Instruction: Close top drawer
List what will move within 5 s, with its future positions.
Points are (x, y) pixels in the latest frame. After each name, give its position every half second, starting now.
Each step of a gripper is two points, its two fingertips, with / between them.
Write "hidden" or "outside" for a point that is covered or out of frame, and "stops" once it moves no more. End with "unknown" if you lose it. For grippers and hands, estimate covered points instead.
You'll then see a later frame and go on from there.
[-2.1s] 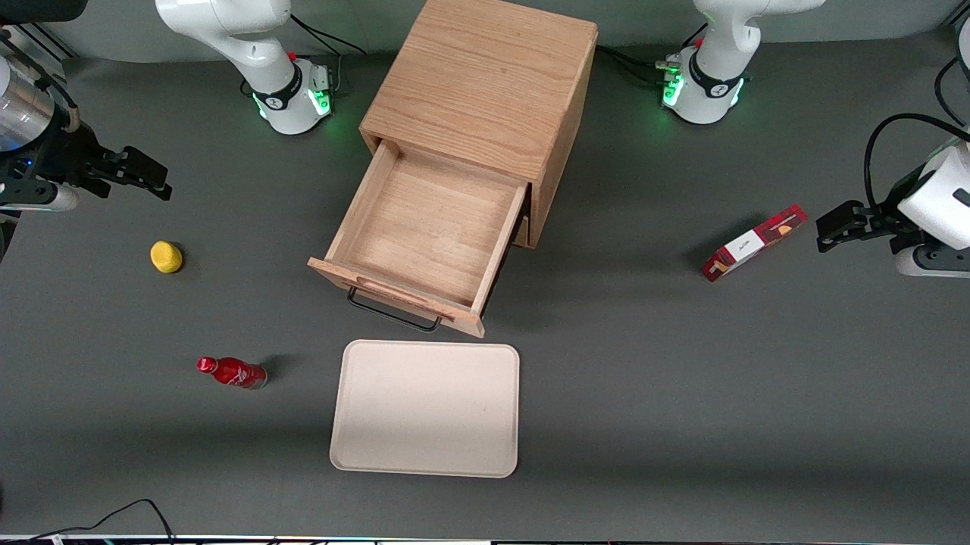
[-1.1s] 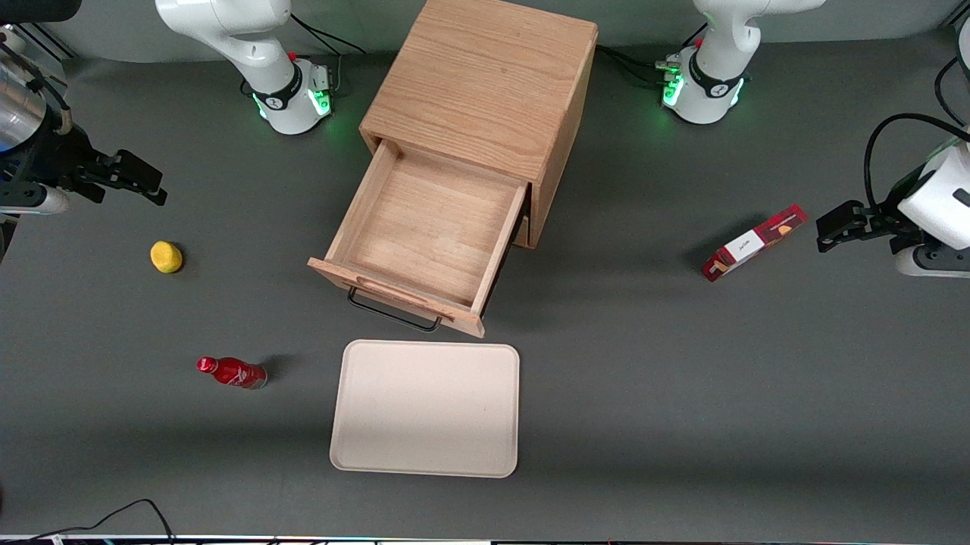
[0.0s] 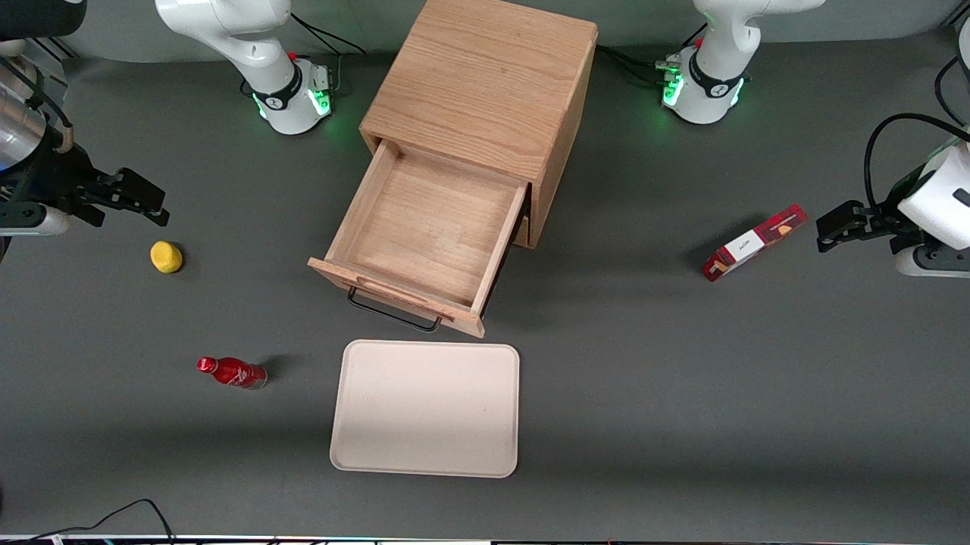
gripper: (107, 223)/(166, 222) (203, 255)/(264, 240) (296, 249)/(351, 220) (278, 288)/(315, 235) (304, 323)/(325, 268) (311, 332)/(330, 278) (319, 341)/(338, 291) (333, 351)/(354, 305) (355, 349)/(377, 305) (365, 350)/(387, 307) (368, 349)/(390, 307)

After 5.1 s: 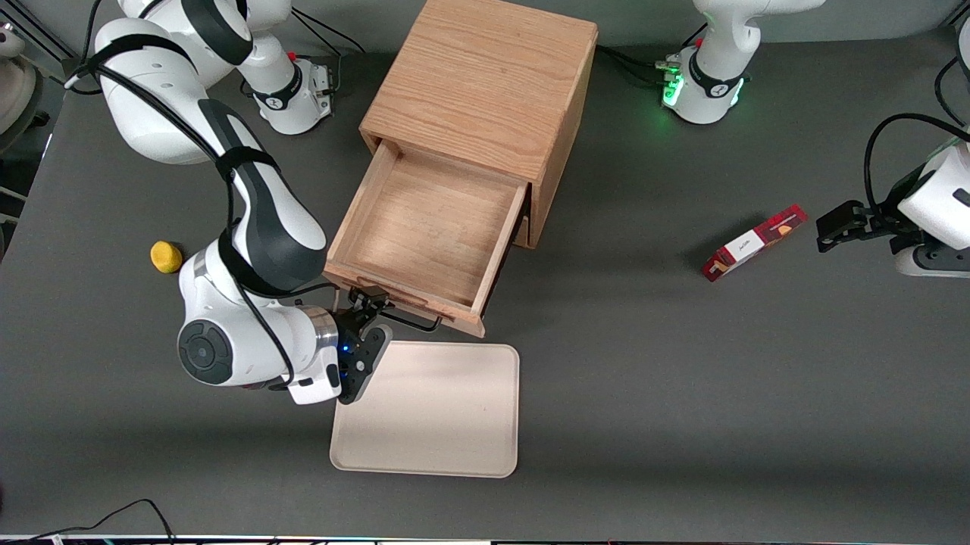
wooden top drawer: (423, 233) (425, 230) (431, 218) (437, 203) (443, 189) (448, 176) (451, 168) (455, 160) (459, 150) (464, 139) (469, 129)
gripper: (369, 349)/(391, 306) (373, 347)/(395, 305) (391, 332)/(413, 291) (400, 313)/(423, 271) (398, 298)/(421, 257) (403, 284)/(425, 242) (409, 276)/(431, 235) (416, 266)/(438, 224) (424, 252)/(445, 210) (432, 240)/(453, 198) (436, 225)/(457, 183)

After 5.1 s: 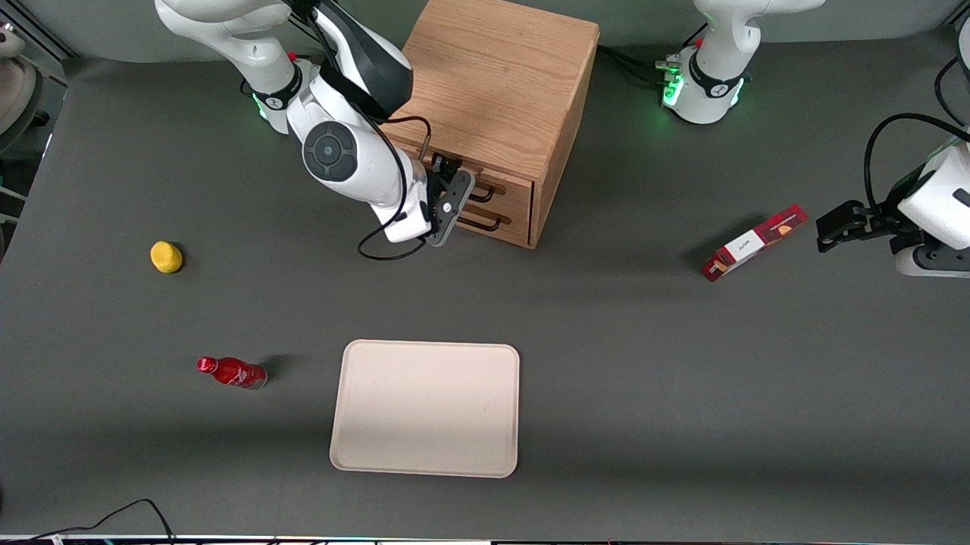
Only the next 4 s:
gripper: (437, 224)/(458, 183) (437, 224)/(458, 183) (439, 223)/(461, 180) (433, 215)/(456, 169) (333, 209)/(372, 166) (187, 147)/(245, 119) (87, 156)/(154, 139) (122, 171)/(181, 169) (136, 194)/(191, 193)

